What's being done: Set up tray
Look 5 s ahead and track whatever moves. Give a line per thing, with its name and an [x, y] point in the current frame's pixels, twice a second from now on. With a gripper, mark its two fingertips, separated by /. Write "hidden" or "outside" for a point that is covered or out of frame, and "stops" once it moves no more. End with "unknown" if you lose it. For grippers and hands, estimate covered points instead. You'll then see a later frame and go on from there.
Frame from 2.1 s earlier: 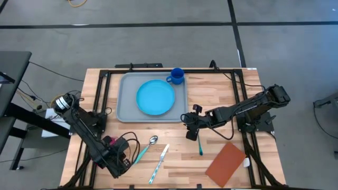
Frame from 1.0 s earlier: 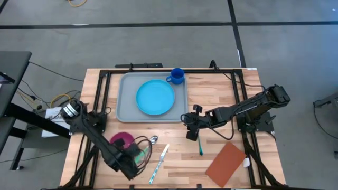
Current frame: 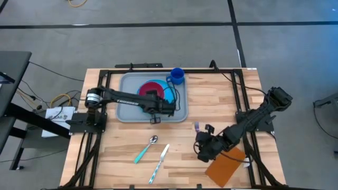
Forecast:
pink bowl: [152, 93] [160, 96] [161, 96] [161, 97] [160, 98] [160, 99] [161, 99] [164, 99] stops
light blue plate: [155, 97] [155, 97] [155, 97] [155, 97] [155, 97] [155, 97] [157, 97] [161, 97] stops
robot's left gripper: [154, 106]/[154, 106] [161, 106]/[161, 107] [159, 105]/[160, 108] [149, 106]/[150, 109] [137, 99]/[138, 103] [130, 101]/[130, 101] [137, 99]/[137, 99] [141, 100]/[141, 100] [137, 105]/[137, 105] [147, 100]/[147, 100] [162, 121]/[162, 123]
robot's right gripper: [195, 145]/[197, 141] [198, 149]/[199, 145] [198, 150]/[199, 146] [199, 150]/[200, 146] [199, 150]/[200, 146] [199, 150]/[200, 146] [198, 150]/[200, 145] [198, 149]/[199, 144] [198, 149]/[199, 144] [219, 158]/[222, 155] [229, 157]/[233, 153]

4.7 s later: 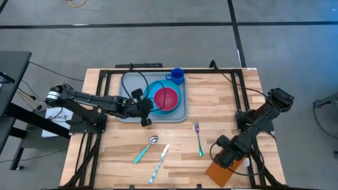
orange napkin: [226, 164] [226, 164] [225, 165] [221, 167] [206, 162] [191, 153] [184, 147] [181, 145] [179, 142] [178, 141] [172, 140]
robot's left gripper: [152, 106]/[152, 106] [164, 123]/[163, 127] [166, 125]/[166, 131] [165, 129]/[165, 134] [170, 135]/[169, 140] [178, 145]/[176, 150] [184, 134]/[184, 140] [187, 133]/[186, 139] [188, 132]/[187, 136] [186, 135]/[186, 135] [176, 131]/[176, 131]
robot's right gripper: [227, 156]/[230, 153] [231, 155]/[235, 149] [230, 151]/[234, 144] [225, 152]/[228, 148] [213, 149]/[213, 148] [201, 142]/[201, 141] [195, 138]/[195, 138] [191, 135]/[192, 135] [188, 135]/[189, 134] [188, 139]/[189, 136] [191, 151]/[192, 144]

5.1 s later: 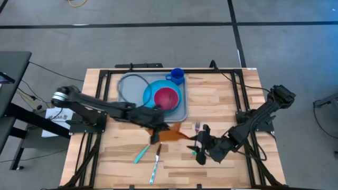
orange napkin: [167, 133] [149, 118] [134, 105] [132, 99] [135, 95] [137, 98] [133, 102] [131, 102] [132, 101] [133, 101] [135, 101]
robot's left gripper: [171, 127]/[171, 127] [143, 109]/[143, 109] [133, 94]/[133, 94] [131, 90]/[131, 90] [134, 89]/[134, 89] [139, 89]/[139, 89] [131, 95]/[131, 95] [123, 91]/[126, 92] [126, 93]/[129, 94] [131, 103]/[131, 104] [130, 102]/[130, 102]
robot's right gripper: [190, 151]/[192, 144] [194, 154]/[195, 148] [195, 155]/[196, 148] [198, 148]/[199, 142] [196, 139]/[197, 134] stops

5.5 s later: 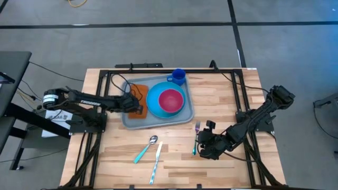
robot's left gripper: [134, 108]/[134, 108] [134, 97]/[134, 97] [135, 94]/[135, 94] [138, 94]/[139, 95] [130, 90]/[132, 91] [129, 94]/[131, 95] [128, 92]/[131, 93] [132, 95]/[134, 95] [131, 95]/[132, 95] [133, 91]/[133, 91] [130, 96]/[130, 96]
robot's right gripper: [196, 140]/[197, 135] [193, 137]/[194, 133] [186, 136]/[187, 132] [186, 133]/[186, 128] [183, 117]/[184, 113] [184, 115]/[185, 110] stops

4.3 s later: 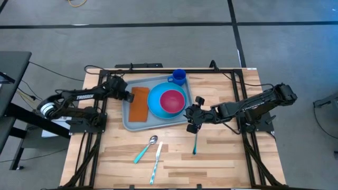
robot's left gripper: [131, 96]/[131, 96] [132, 94]/[133, 94] [134, 93]/[134, 93] [134, 91]/[135, 91] [132, 91]/[135, 92] [137, 90]/[140, 91] [139, 93]/[140, 93] [132, 93]/[132, 93] [136, 96]/[136, 96] [137, 98]/[137, 98] [132, 98]/[132, 98]

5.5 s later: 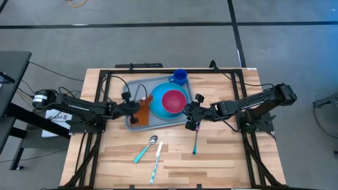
orange napkin: [140, 110] [139, 107] stops
robot's left gripper: [142, 104]/[142, 104] [136, 101]/[136, 102] [134, 93]/[136, 96] [129, 88]/[131, 91] [133, 90]/[136, 93] [138, 96]/[138, 96] [142, 101]/[142, 101] [144, 97]/[144, 97] [147, 103]/[147, 103] [134, 123]/[134, 123] [135, 137]/[136, 140]
robot's right gripper: [183, 112]/[184, 107] [183, 112]/[184, 107] [183, 112]/[184, 108] [183, 113]/[184, 109] [183, 113]/[184, 109] [183, 113]/[184, 109] [183, 113]/[184, 108] [183, 113]/[184, 109] [198, 118]/[200, 114] [204, 133]/[205, 128] [198, 135]/[199, 130]

